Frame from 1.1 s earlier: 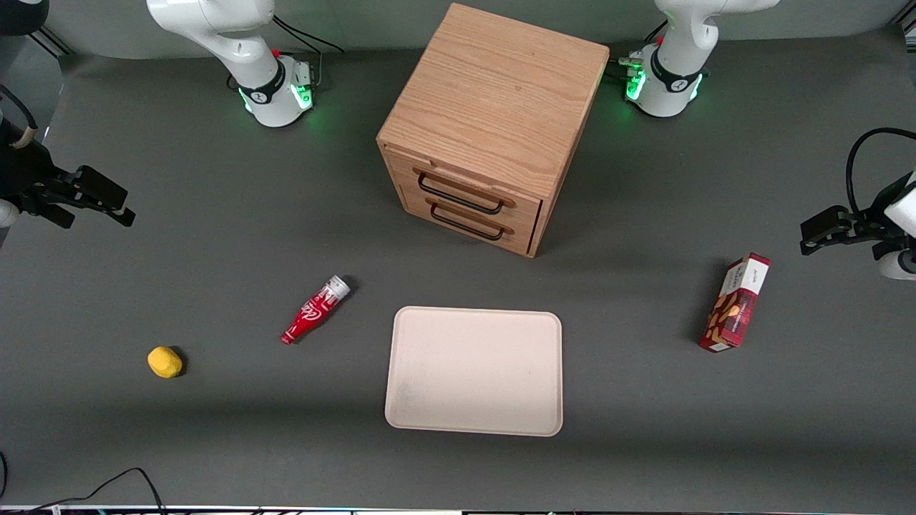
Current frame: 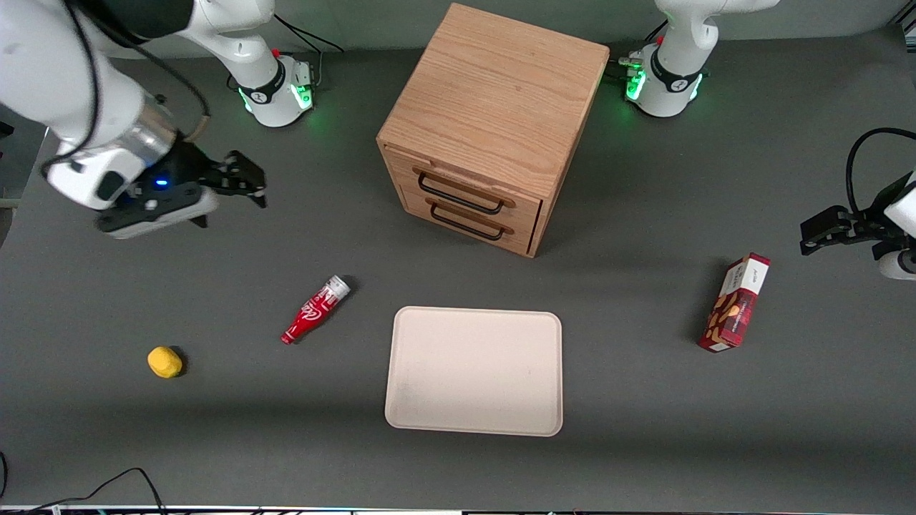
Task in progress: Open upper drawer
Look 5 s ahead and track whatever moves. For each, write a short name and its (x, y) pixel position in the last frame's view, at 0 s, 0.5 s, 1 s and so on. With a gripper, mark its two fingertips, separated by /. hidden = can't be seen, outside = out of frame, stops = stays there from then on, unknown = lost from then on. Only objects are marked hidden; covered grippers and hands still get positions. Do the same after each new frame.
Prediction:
wooden upper drawer with black handle: (484, 140) (484, 140) (484, 140) (484, 140) (484, 140) (482, 145) (471, 169) (462, 190) (456, 204) (450, 218) (443, 232)
gripper: (209, 223)/(263, 204) (317, 237)/(363, 208) (398, 240)/(437, 206) (426, 237)/(458, 203) (430, 229)/(460, 195) (427, 233)/(456, 198) (402, 262)/(431, 226) (386, 290)/(416, 253) (404, 306)/(433, 270) (407, 320)/(437, 283) (388, 344)/(420, 308)

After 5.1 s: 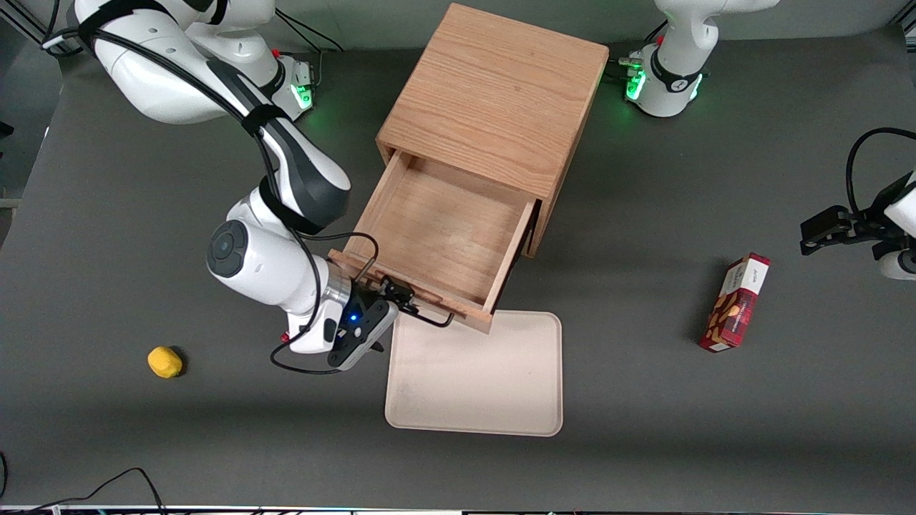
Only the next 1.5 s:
gripper: (383, 348)/(415, 313) (375, 350)/(409, 316) (342, 325)/(382, 292) (215, 304)/(266, 280)

